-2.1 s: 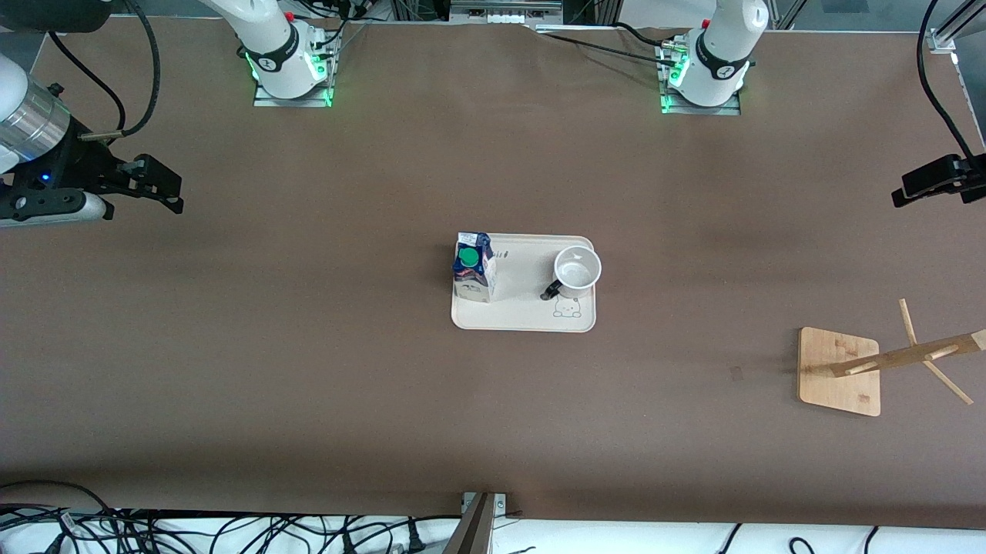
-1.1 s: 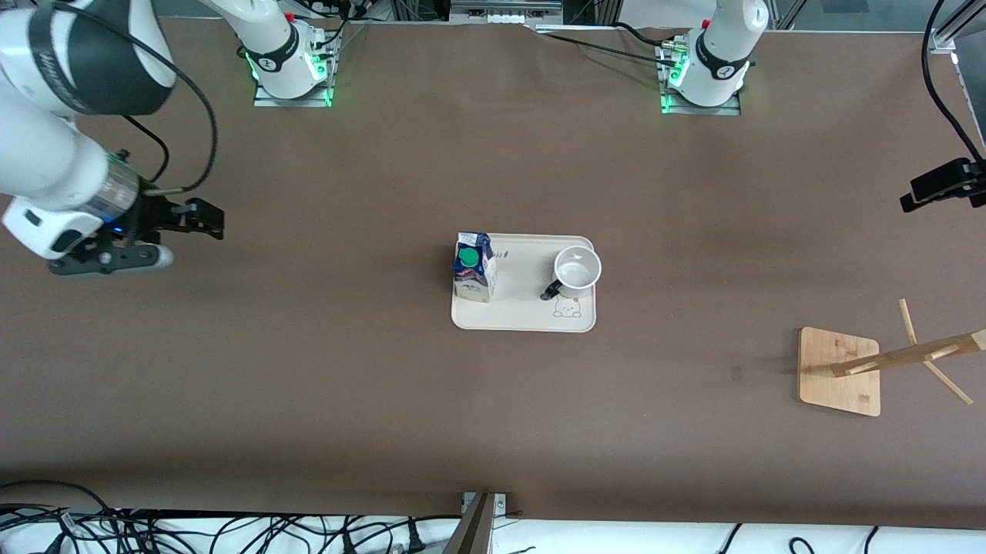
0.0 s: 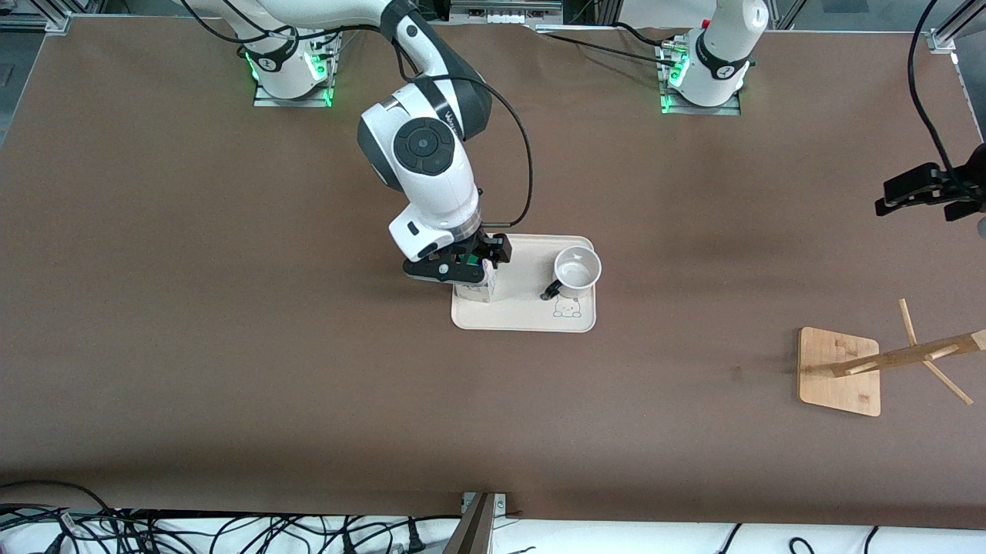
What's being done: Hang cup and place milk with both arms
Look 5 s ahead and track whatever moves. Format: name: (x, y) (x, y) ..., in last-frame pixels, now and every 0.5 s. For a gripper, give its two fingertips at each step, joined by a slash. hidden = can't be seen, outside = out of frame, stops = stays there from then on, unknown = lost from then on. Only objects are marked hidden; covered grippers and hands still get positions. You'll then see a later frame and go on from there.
blue and white milk carton: (475, 266) (468, 269) (457, 275) (340, 282) (283, 284) (280, 283) stops
robot's left gripper: (879, 214)/(944, 219) (859, 220)/(921, 226) (834, 220)/(893, 229) (743, 247)/(793, 263) (639, 277)/(683, 295) (576, 283)/(616, 297) (557, 256)/(597, 267) (549, 252)/(589, 262) (538, 245)/(577, 259) (547, 246)/(583, 265) (554, 255)/(577, 267)
robot's right gripper: (446, 258)/(493, 264) (449, 250)/(493, 255) (445, 261)/(462, 263) (298, 274)/(317, 272) (257, 280)/(275, 278) (253, 283)/(284, 280) (191, 295)/(245, 289) (117, 240)/(178, 234) (112, 185)/(172, 177) (122, 196)/(183, 189) (123, 198)/(184, 191)

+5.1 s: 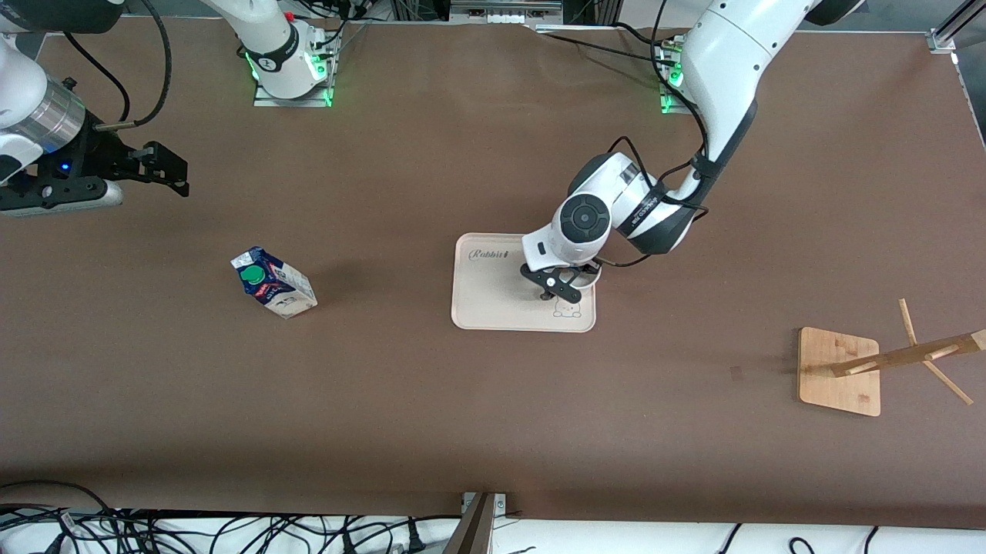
white smiley mug: (575, 272) (584, 273) (609, 292) (731, 305) (836, 317) (866, 322) (888, 326) (894, 332) (908, 331) (904, 328) (906, 341)
robot's left gripper: (556, 256)/(574, 266) (564, 262)/(566, 264) (581, 283)/(583, 284) (741, 297)/(745, 298) (806, 315)/(808, 314) (839, 320)/(842, 320) (865, 331)/(867, 330) (867, 338)/(869, 337) (883, 337)/(885, 337) (878, 332)/(880, 332) (885, 321)/(894, 322)

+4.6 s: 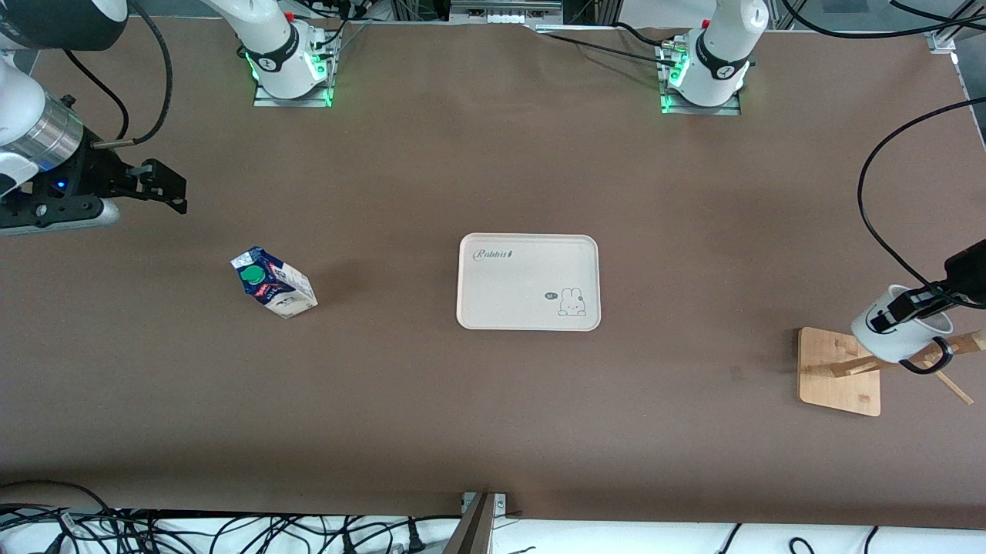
white smiley mug: (903, 328) (906, 342) (909, 357) (912, 369) (911, 367) (905, 350) (905, 351) stops
robot's left gripper: (877, 331)/(879, 331) (884, 320)/(896, 320) (874, 285)/(919, 293) (825, 243)/(879, 250) (811, 227)/(870, 231) (839, 208)/(905, 211) (863, 203)/(929, 213) (884, 200)/(950, 207) (880, 183)/(947, 189) (880, 187)/(946, 187) (887, 189)/(952, 188)

